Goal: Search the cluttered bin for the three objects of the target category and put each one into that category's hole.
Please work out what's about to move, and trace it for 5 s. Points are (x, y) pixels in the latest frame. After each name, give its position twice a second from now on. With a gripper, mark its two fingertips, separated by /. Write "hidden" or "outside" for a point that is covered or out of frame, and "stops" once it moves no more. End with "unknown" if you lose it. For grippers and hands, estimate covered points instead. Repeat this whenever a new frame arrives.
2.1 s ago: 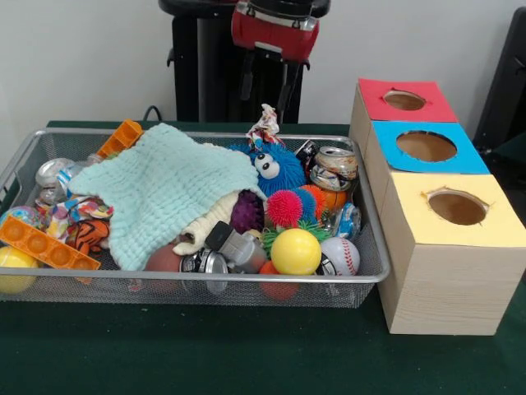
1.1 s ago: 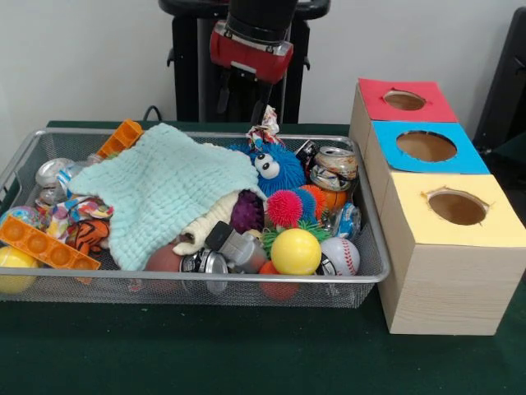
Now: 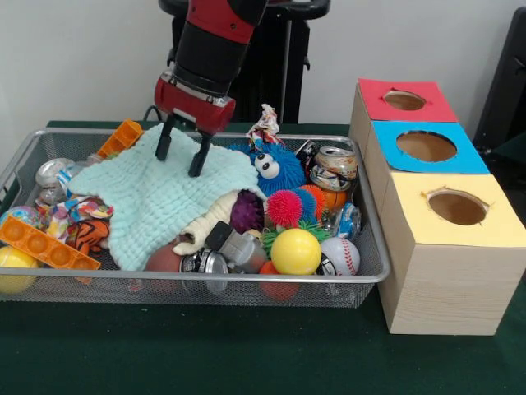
mint green cloth: (164, 188) (164, 189) (164, 190) (182, 186) (239, 140) (279, 94) (280, 84) (295, 74) (295, 47) (265, 50) (251, 55)
cream cloth: (202, 206) (201, 207) (201, 208) (212, 206) (262, 163) (294, 120) (298, 111) (311, 101) (311, 76) (282, 79) (266, 85)
gripper: (185, 172)/(160, 160) (188, 190)/(164, 178) (189, 193)/(167, 183) (198, 177)/(197, 177) (249, 116)/(248, 116) (283, 59)/(282, 59) (282, 47)/(282, 47) (299, 40)/(299, 40) (299, 13)/(299, 12) (267, 15)/(267, 15) (252, 19)/(252, 19)

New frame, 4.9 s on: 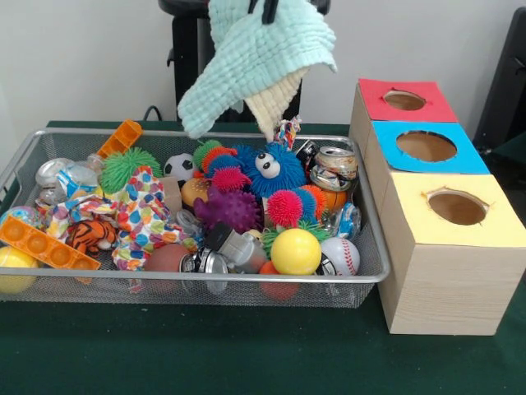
mint green cloth: (256, 53) (201, 72) (158, 95) (151, 114) (131, 124) (106, 132) (112, 150) (111, 159) stops
cream cloth: (272, 83) (214, 106) (174, 126) (166, 142) (147, 151) (129, 155) (132, 170) (136, 175) stops
gripper: (255, 18)/(255, 18) (196, 37)/(196, 37) (154, 60)/(154, 60) (144, 86)/(144, 86) (121, 102)/(121, 102) (81, 112)/(81, 112) (96, 131)/(72, 116) (105, 131)/(79, 116) (89, 111)/(61, 96) (108, 147)/(78, 134) (136, 209)/(107, 196)

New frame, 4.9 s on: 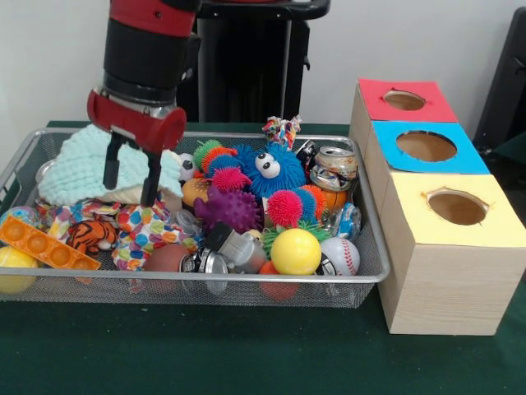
gripper: (133, 197)/(104, 184) (136, 245)/(108, 232) (115, 270)/(88, 257) (115, 278)/(87, 264) (115, 267)/(87, 253) (93, 247)/(64, 233) (85, 237)/(56, 222) (100, 239)/(72, 225) (101, 243)/(74, 229) (104, 239)/(77, 224) (105, 238)/(79, 224)

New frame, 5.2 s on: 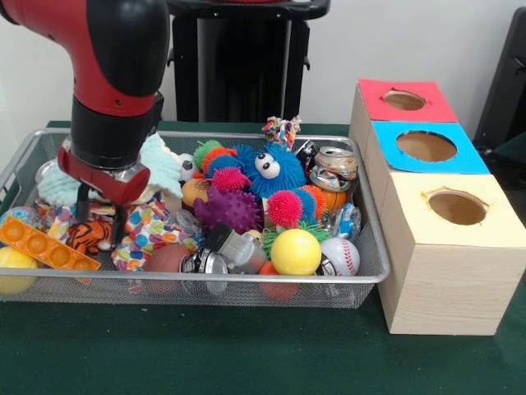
small plush tiger: (92, 237) (93, 237) (96, 238) (98, 237) (99, 235) (98, 219) (113, 168) (171, 119) (256, 88) (326, 76) (374, 72)
gripper: (104, 240)/(78, 225) (102, 245)/(76, 231) (101, 255)/(76, 240) (80, 246)/(80, 246) (82, 244)/(82, 244) (76, 226)/(76, 226) (79, 168)/(79, 168) (132, 117)/(132, 117) (222, 81)/(222, 81) (311, 68)/(311, 68) (357, 64)/(357, 64)

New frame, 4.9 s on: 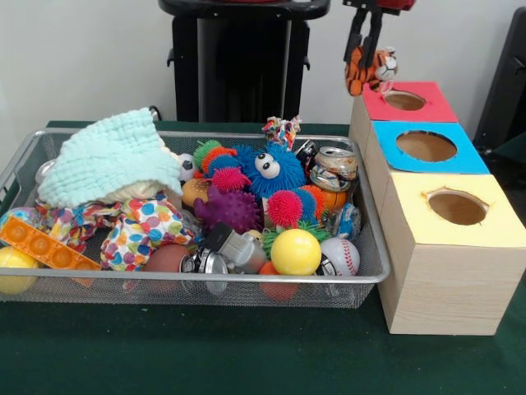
small plush tiger: (371, 70) (386, 81) (360, 95) (359, 92) (377, 80) (392, 84) (402, 91) (404, 89) stops
gripper: (346, 64)/(346, 64) (368, 71)/(368, 71) (348, 86)/(348, 86) (337, 88)/(337, 88) (351, 75)/(351, 75) (368, 75)/(368, 75) (380, 86)/(380, 86) (387, 82)/(387, 82) (372, 78)/(353, 69) (338, 75)/(322, 65) (333, 57)/(317, 48)

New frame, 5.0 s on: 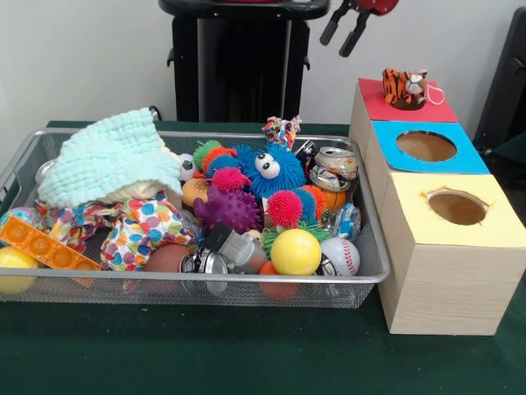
small plush tiger: (405, 86) (405, 86) (405, 86) (407, 87) (417, 87) (417, 87) (418, 89) (413, 98) hidden hidden hidden
gripper: (336, 50)/(321, 41) (349, 30)/(345, 27) (353, 38)/(353, 38) (372, 67)/(372, 67) (390, 77)/(390, 77) (394, 78)/(394, 78) (396, 81)/(396, 81) (386, 112)/(386, 112) (392, 120)/(392, 120) (386, 108)/(386, 108) (320, 104)/(320, 104)

